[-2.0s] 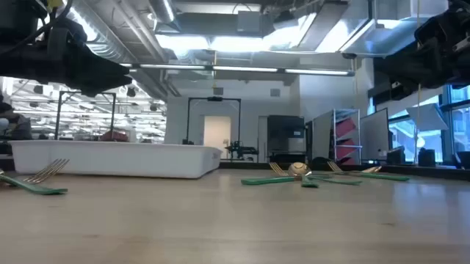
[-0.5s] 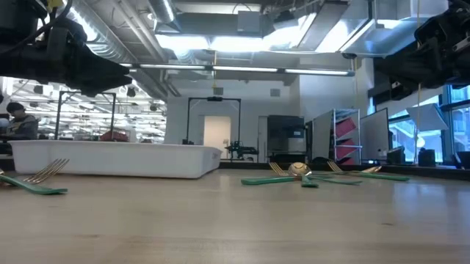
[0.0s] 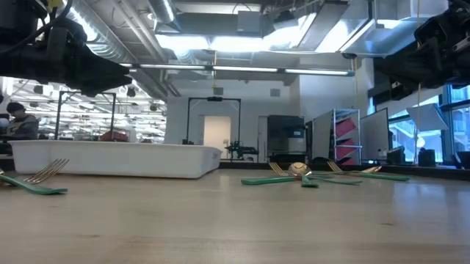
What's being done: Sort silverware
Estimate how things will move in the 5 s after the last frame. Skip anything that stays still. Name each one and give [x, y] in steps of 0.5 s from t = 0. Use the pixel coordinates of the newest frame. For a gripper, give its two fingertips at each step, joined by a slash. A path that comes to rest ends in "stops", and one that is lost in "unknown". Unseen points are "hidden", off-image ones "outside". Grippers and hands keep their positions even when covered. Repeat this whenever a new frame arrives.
robot's left gripper: [131, 81]/[128, 73] [131, 81]/[128, 73] [131, 81]/[128, 73] [131, 81]/[128, 73] [131, 80]/[128, 72] [129, 29]/[121, 9] [158, 39]/[155, 19] [166, 41]/[164, 15] [190, 17]/[190, 16] [113, 84]/[113, 84] outside
robot's right gripper: [378, 59]/[377, 60] [369, 48]/[368, 49] [368, 68]/[368, 68] stops

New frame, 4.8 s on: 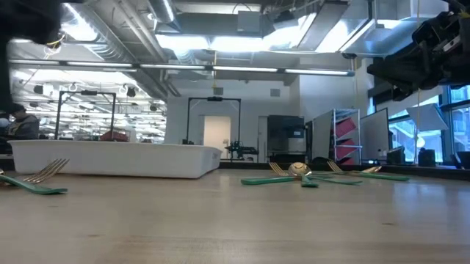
green-handled gold fork: [23, 184] [23, 184] [23, 183] [22, 182] [21, 181] [20, 181] [19, 181] [18, 181] [18, 181] [20, 174] [30, 147]
green-handled gold fork: [9, 182] [9, 182] [9, 182] [9, 182] [9, 182] [7, 182] [4, 182] [2, 182] [3, 182] [4, 176] [15, 149]

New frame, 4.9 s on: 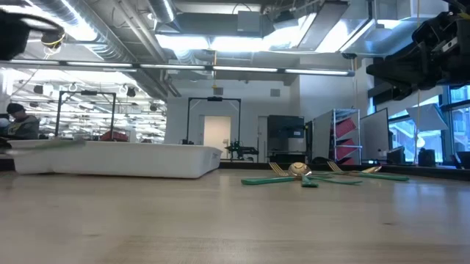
green-handled gold fork: [22, 150] [61, 134] [99, 119] [130, 106] hidden hidden hidden hidden hidden hidden hidden
green-handled gold fork: [6, 153] [52, 136] [97, 118] [134, 105] hidden hidden hidden hidden hidden hidden hidden
robot's left gripper: outside outside [100, 94]/[100, 94] [159, 109]/[159, 109] [166, 147]/[166, 147] [164, 158]/[168, 156] [163, 125]/[172, 120] [113, 90]/[116, 86] outside outside outside

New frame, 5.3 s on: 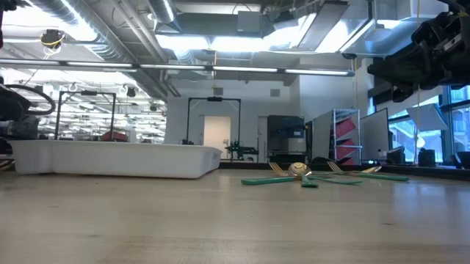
green-handled gold spoon: [1, 166] [61, 117] [150, 94] [185, 109] hidden hidden hidden hidden hidden hidden hidden
robot's left gripper: outside outside [170, 99]/[171, 99] [187, 136]/[187, 136] [182, 152]/[187, 152] [189, 116]/[198, 113] [190, 100]/[196, 99] [36, 123]/[40, 121] [65, 133]/[76, 125] outside outside
robot's right gripper: [370, 67]/[370, 68] [370, 68]/[370, 68] [366, 69]/[366, 69] [367, 68]/[367, 69] [369, 68]/[369, 68] [372, 66]/[372, 67] [368, 68]/[368, 69] [372, 46]/[371, 47] [368, 49]/[367, 50] [367, 58]/[367, 59] [367, 69]/[367, 69]

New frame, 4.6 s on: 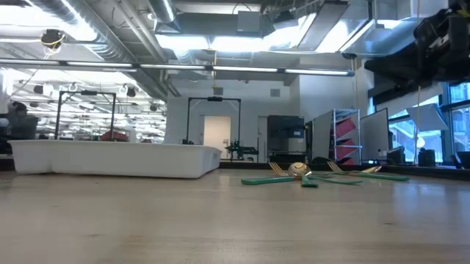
green-handled gold knife: hidden hidden hidden [11, 191] [46, 190] [59, 190] [58, 189] [60, 190] [62, 191] [59, 188] [68, 168]
robot's left gripper: outside outside outside [10, 202]/[11, 203] [74, 177]/[75, 178] [86, 164]/[93, 165] [47, 201]/[60, 207] [36, 218]/[38, 222] [31, 216]/[32, 217] [43, 188]/[44, 188] [60, 162]/[61, 162]

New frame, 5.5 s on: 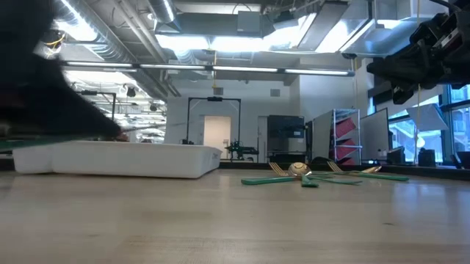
green-handled gold knife: [99, 134] [114, 67] [124, 92] [128, 131] hidden hidden hidden hidden hidden hidden hidden
robot's left gripper: [119, 125]/[121, 124] [128, 68]/[131, 67] [131, 97]/[133, 97] [135, 134]/[137, 134] [133, 146]/[137, 146] [139, 135]/[150, 135] [186, 48]/[196, 44] [213, 69]/[222, 69] [222, 99]/[232, 101] [225, 65]/[233, 68] [212, 102]/[220, 104]
robot's right gripper: [370, 65]/[369, 66] [369, 65]/[369, 66] [369, 65]/[369, 66] [369, 65]/[369, 66] [369, 65]/[369, 66] [370, 68]/[369, 69] [385, 41]/[384, 42] [354, 71]/[351, 73] [325, 106]/[324, 111] [305, 134]/[315, 141] [292, 163]/[301, 165]

